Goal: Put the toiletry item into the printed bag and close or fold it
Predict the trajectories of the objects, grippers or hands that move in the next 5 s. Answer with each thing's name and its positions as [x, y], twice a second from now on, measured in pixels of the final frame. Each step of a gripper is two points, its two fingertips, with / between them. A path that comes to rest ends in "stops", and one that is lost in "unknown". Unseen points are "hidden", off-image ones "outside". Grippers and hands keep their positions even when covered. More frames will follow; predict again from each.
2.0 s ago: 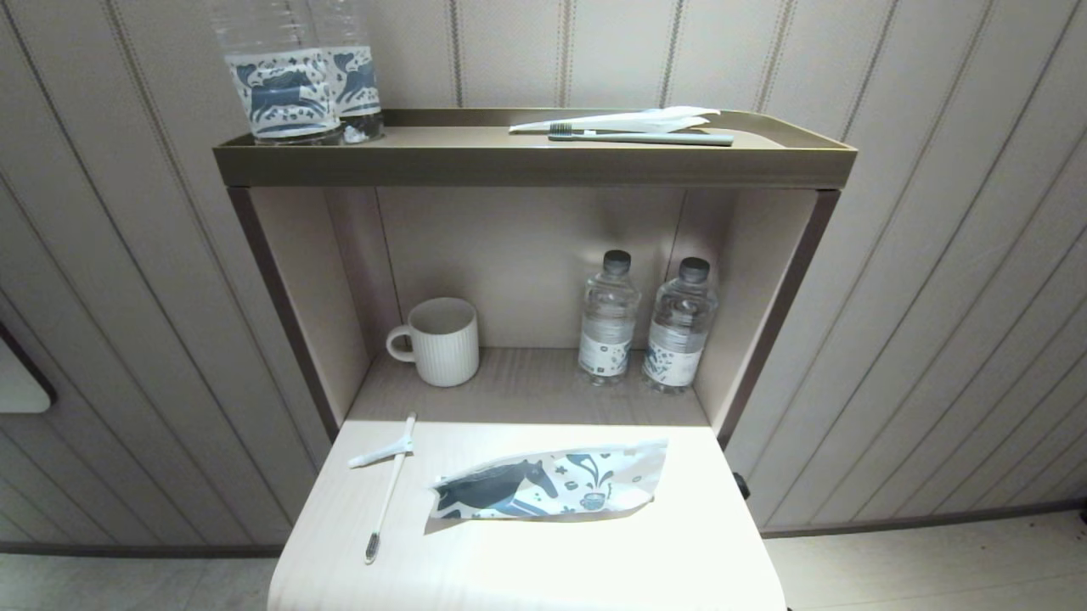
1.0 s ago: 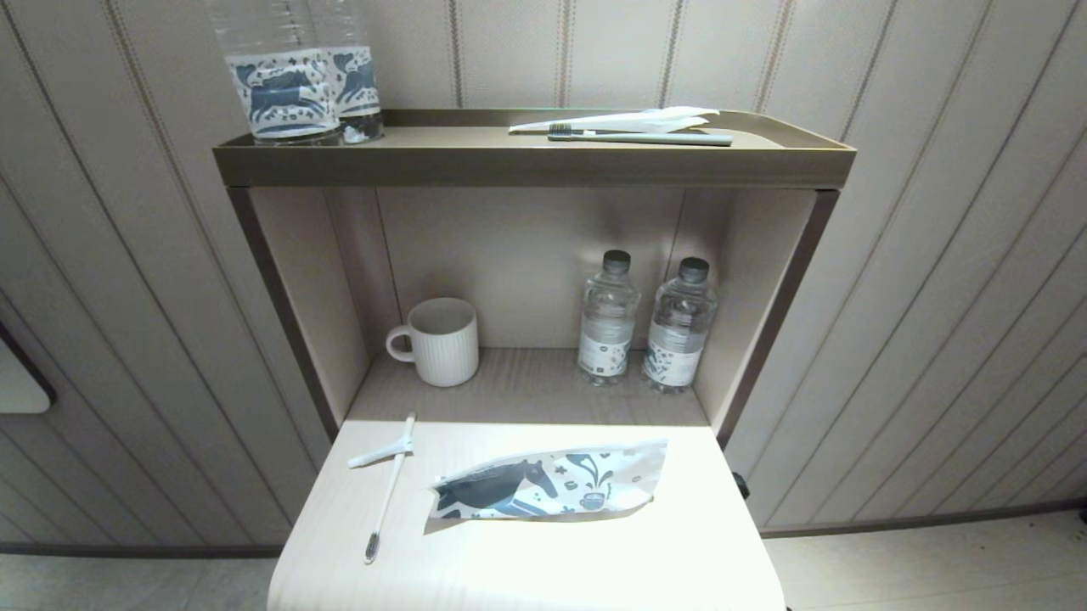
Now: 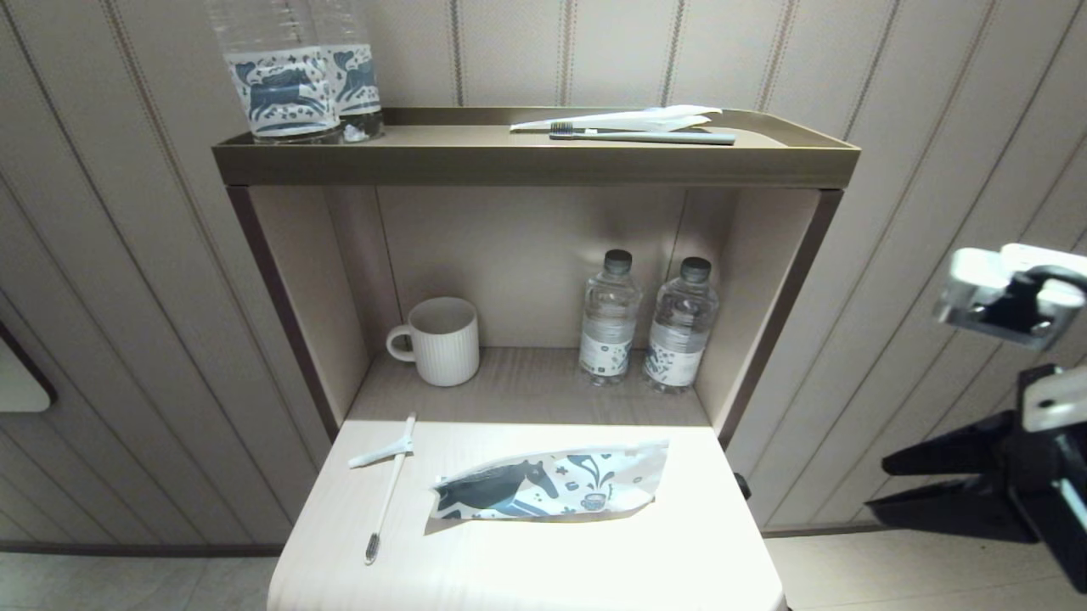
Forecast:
blue and white printed zip bag: [549, 484] [549, 484] [549, 484] [549, 484] [549, 484] [549, 483] [550, 482] [554, 478] [564, 467] [575, 456] [576, 467]
robot's right gripper: [867, 516]/[883, 472] [729, 552]/[745, 455] [661, 532]/[680, 436] [643, 523]/[661, 436] [617, 532]/[632, 449] [622, 524]/[636, 447] [613, 514]/[629, 438] [614, 495]/[621, 458] [616, 479]/[617, 476] [648, 482]/[649, 479] [664, 497]/[664, 493]

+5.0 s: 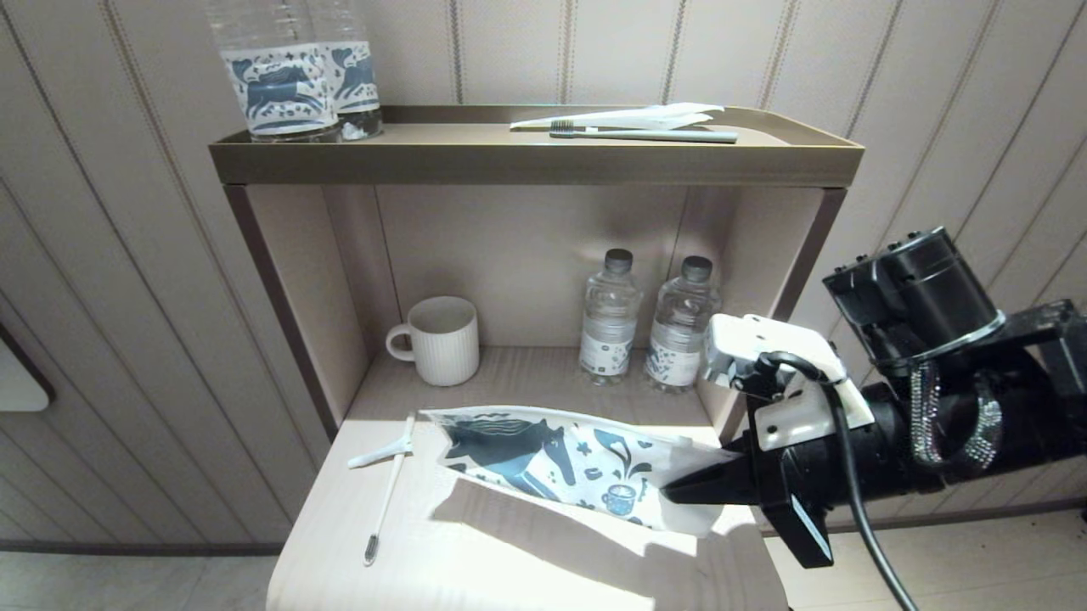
blue and white printed zip bag: [576, 467] [567, 508] [569, 562] [547, 561] [524, 561] [508, 557] [503, 549] [499, 540] [497, 532] [508, 523] [522, 521]
robot's left gripper: outside [167, 275]/[164, 276] [380, 509]/[379, 515] [517, 507]/[517, 513] [556, 484]/[556, 489] [563, 465]/[565, 512] [592, 396]/[618, 528] [619, 380]/[674, 521] [610, 367]/[673, 504] [610, 390]/[672, 542] [627, 401]/[700, 589]
robot's right gripper: [664, 497]/[664, 493] [658, 536]/[658, 531] [678, 588]/[677, 581] [650, 582]/[649, 576] [628, 606]/[627, 598] [630, 609]/[629, 602] outside/[629, 609] [616, 607]/[615, 599] [619, 607]/[617, 599] [614, 597]/[613, 590] [613, 592]/[611, 584]

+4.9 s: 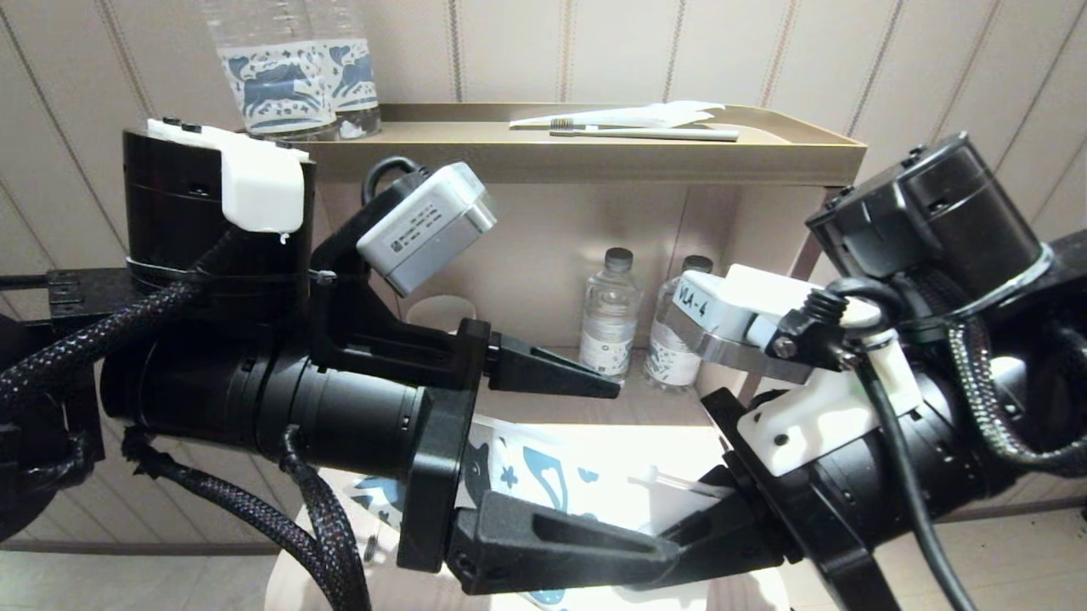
blue and white printed zip bag: [518, 516] [544, 555] [554, 573] [533, 575] [498, 549] [489, 540] [493, 540] [486, 533] [484, 537] stops
robot's left gripper: [628, 402]/[700, 588] [571, 379]/[623, 546] [542, 378]/[556, 557] [555, 376]/[557, 569] [554, 355]/[569, 517] [557, 376]/[572, 539] [575, 387]/[599, 543] [605, 384]/[653, 538] [605, 417]/outside [615, 437]/outside [617, 443]/outside
robot's right gripper: [612, 589]/[611, 581] outside/[655, 605] outside outside outside outside outside outside/[584, 609] outside outside/[579, 609] [583, 600]/[582, 592]

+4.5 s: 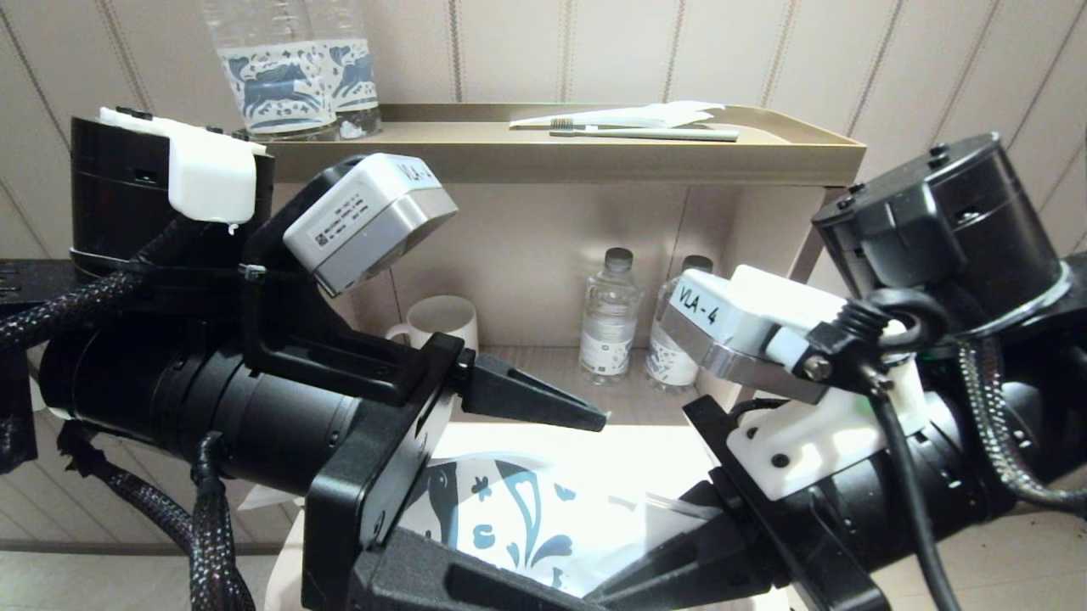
blue and white printed zip bag: [486, 540] [488, 543] [489, 546] [492, 549] [496, 555] [504, 565] [513, 575] [518, 580] [513, 573] stops
robot's left gripper: [615, 437]/outside [617, 443]/outside [630, 469]/outside [645, 543]/[647, 552] [640, 549]/[642, 557] [624, 541]/[625, 550] [596, 546]/[597, 553] [595, 512]/[606, 569] [624, 473]/outside [640, 468]/outside [648, 476]/outside
robot's right gripper: outside/[579, 609] [583, 600]/[582, 592] [583, 597]/[582, 589] [586, 595]/[585, 587] [592, 596]/[591, 588] outside outside outside outside stops

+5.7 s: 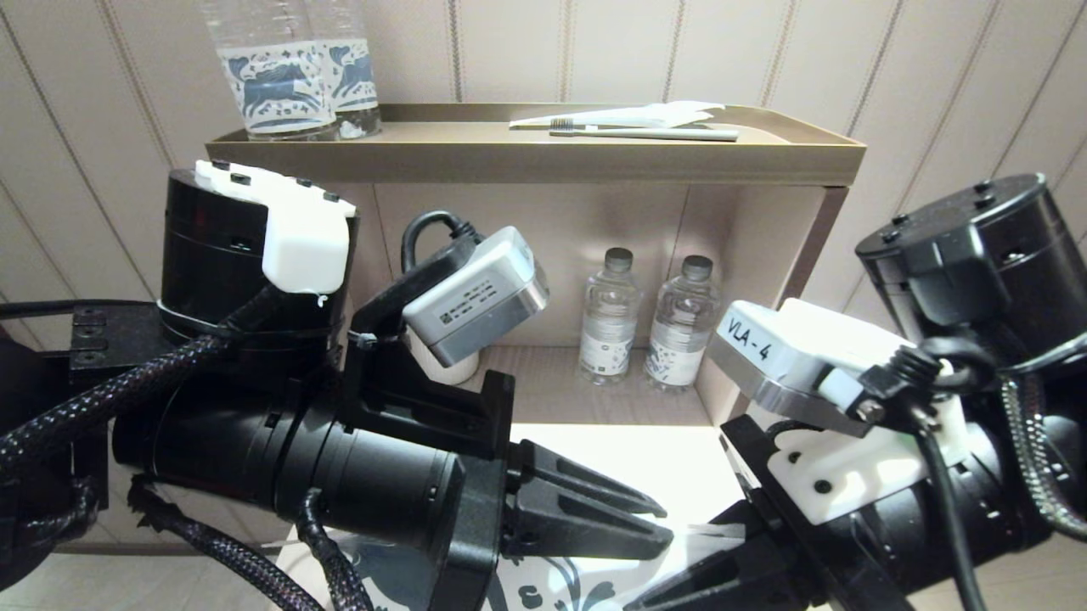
blue and white printed zip bag: [513, 570] [555, 584] [598, 597] [673, 598] [747, 599] [797, 601] [772, 598] [729, 595] [685, 591] [670, 584] [660, 582]
robot's left gripper: [676, 543]/[679, 553] [653, 565]/[656, 576] [611, 602]/outside outside outside outside outside outside [464, 606]/outside [504, 594]/outside [511, 589]/outside
robot's right gripper: outside outside outside outside [789, 603]/[785, 594] outside/[799, 602] outside/[797, 603] [802, 609]/[799, 600] [803, 605]/[799, 596] [793, 593]/[789, 584] [779, 592]/[775, 583]

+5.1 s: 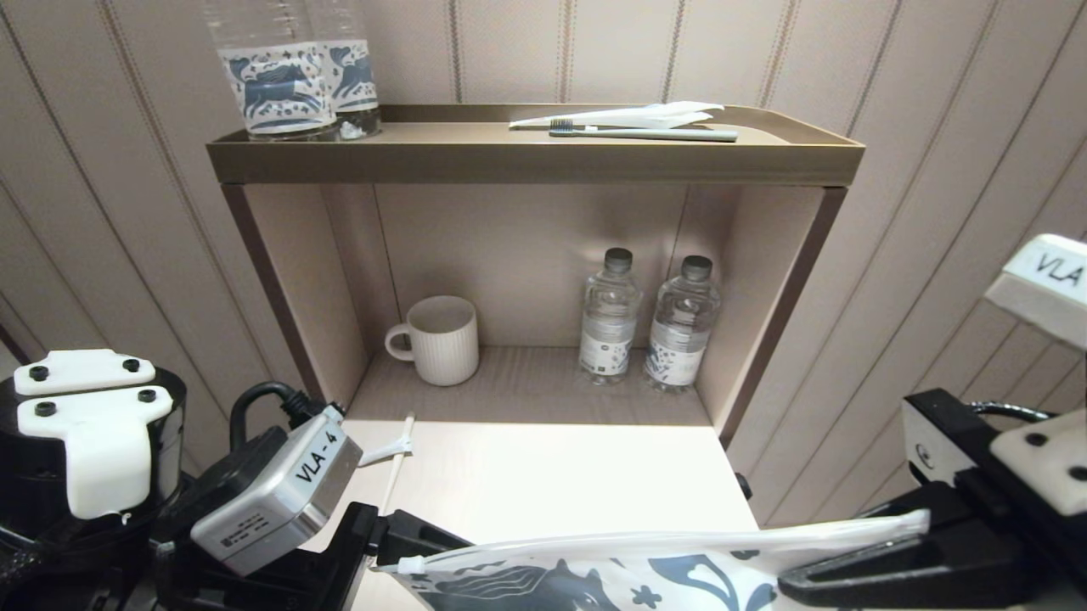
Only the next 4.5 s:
blue and white printed zip bag: [659, 582] [668, 590] [643, 591] [619, 583] [617, 565] [616, 548] [612, 532] [619, 509] [627, 484] [634, 465]
robot's left gripper: [513, 588]/outside outside outside outside [549, 550]/[549, 554] [548, 512]/[562, 569] [534, 503]/outside [493, 498]/outside [478, 497]/outside [404, 484]/[433, 594]
robot's right gripper: [777, 592]/[773, 583] [769, 589]/[765, 580] [741, 606]/[738, 597] [666, 594]/[665, 586] [666, 567]/[665, 561] [665, 553]/[665, 548] [663, 523]/[662, 518] [675, 497]/[675, 492] [680, 485]/[680, 480] [705, 443]/[705, 440]

